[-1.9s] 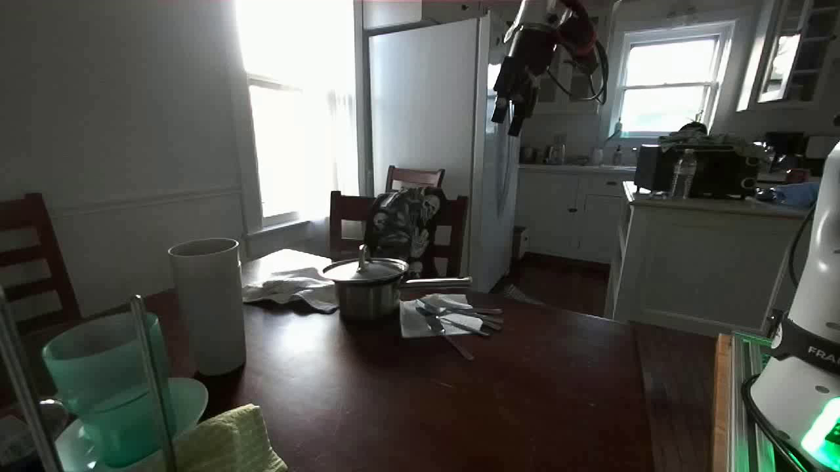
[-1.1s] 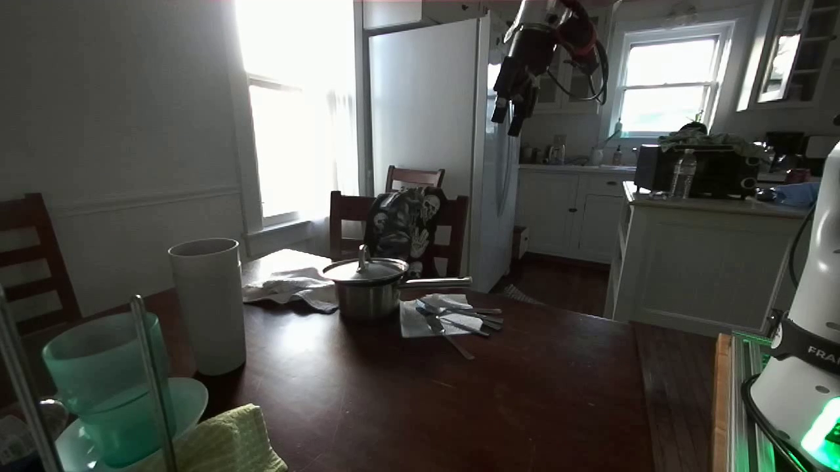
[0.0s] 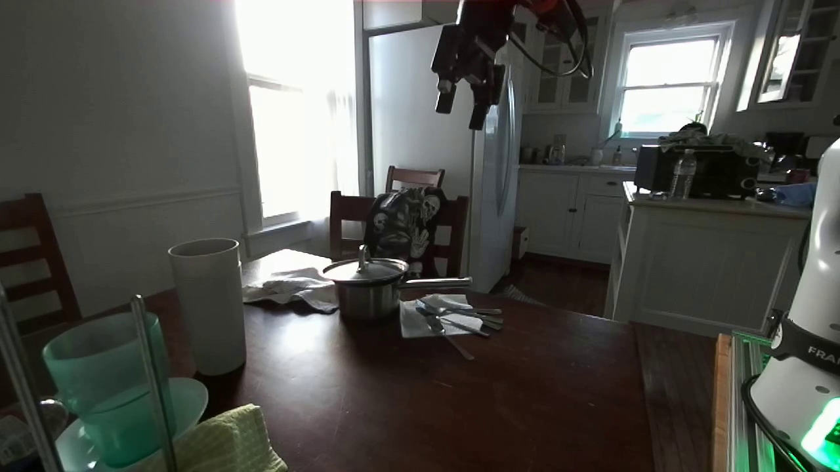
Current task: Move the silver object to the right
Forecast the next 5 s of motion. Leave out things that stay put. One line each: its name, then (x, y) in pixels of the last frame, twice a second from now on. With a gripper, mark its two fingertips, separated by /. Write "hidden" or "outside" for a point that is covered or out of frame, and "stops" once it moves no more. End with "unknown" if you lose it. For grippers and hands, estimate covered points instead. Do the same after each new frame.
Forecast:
silver wire paper towel holder: (102, 430) (102, 430) (102, 430) (102, 430) (102, 430) (102, 430) (102, 430) (102, 430) (102, 430) (105, 418) (114, 407)
gripper: (475, 129)/(445, 115) (452, 137)/(408, 124) (421, 145)/(358, 139) (412, 146)/(347, 139) (389, 164)/(314, 159) (317, 213)/(216, 223) (250, 252)/(125, 274) (219, 265)/(102, 291) (178, 301)/(101, 323) (161, 323)/(138, 331) (166, 319)/(158, 322)

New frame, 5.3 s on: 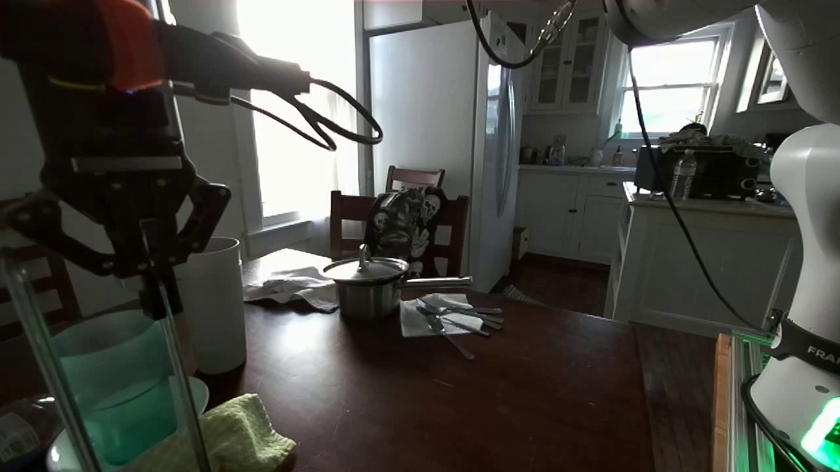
silver wire paper towel holder: (121, 401) (174, 366) (262, 338) (358, 308) (393, 281) (378, 279) (362, 282) (346, 286) (348, 289) stops
green dish cloth: (218, 443) (201, 438) (209, 437) (219, 439) stops
gripper: (173, 310)/(165, 313) (216, 259)/(209, 261) (289, 240)/(284, 242) (376, 201)/(372, 202) (426, 193)/(421, 194) (405, 213)/(401, 213) (383, 219)/(379, 219) (379, 231)/(376, 231) (382, 235)/(378, 235) (389, 237)/(372, 237) (398, 231)/(357, 230)

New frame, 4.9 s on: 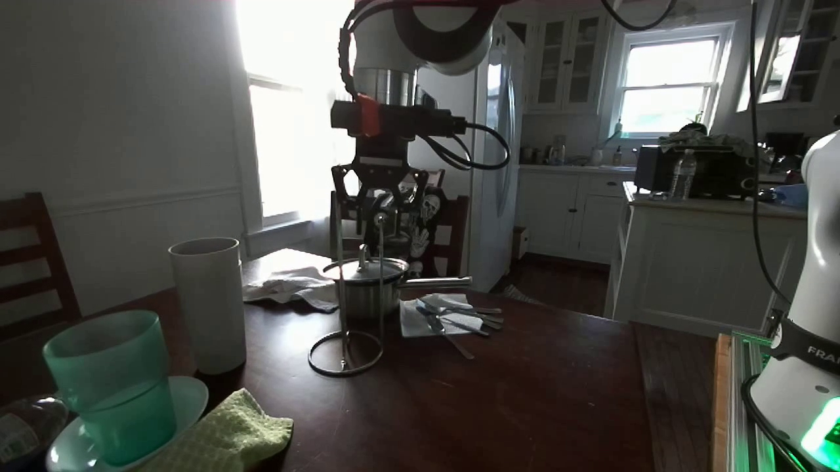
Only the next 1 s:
gripper: (395, 235)/(362, 233) (392, 209)/(335, 207) (401, 163)/(347, 162)

